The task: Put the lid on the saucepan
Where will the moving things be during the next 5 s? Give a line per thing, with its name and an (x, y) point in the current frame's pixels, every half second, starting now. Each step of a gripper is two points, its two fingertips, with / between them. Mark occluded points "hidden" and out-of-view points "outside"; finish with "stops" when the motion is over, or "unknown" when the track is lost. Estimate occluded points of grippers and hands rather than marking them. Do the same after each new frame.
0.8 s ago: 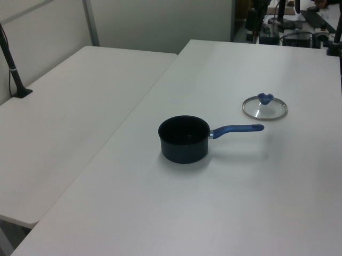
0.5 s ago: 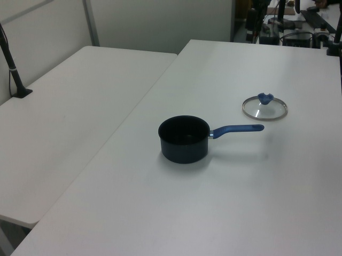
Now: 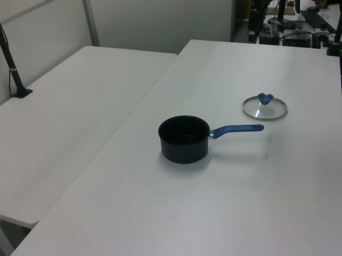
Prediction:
glass lid with blue knob: (265, 107) (265, 107) (265, 107) (265, 107) (266, 108) (265, 106) (244, 87) (206, 91) (190, 110) (184, 123) (183, 127)
gripper: (255, 32)/(248, 42) (261, 45)/(260, 57) (267, 78)/(266, 91) (261, 94)/(258, 107) (263, 98)/(260, 108) (268, 98)/(266, 106) (247, 79)/(242, 86) (209, 76)/(199, 81) (192, 106)/(180, 112) (190, 112)/(178, 118) (187, 117)/(172, 124)

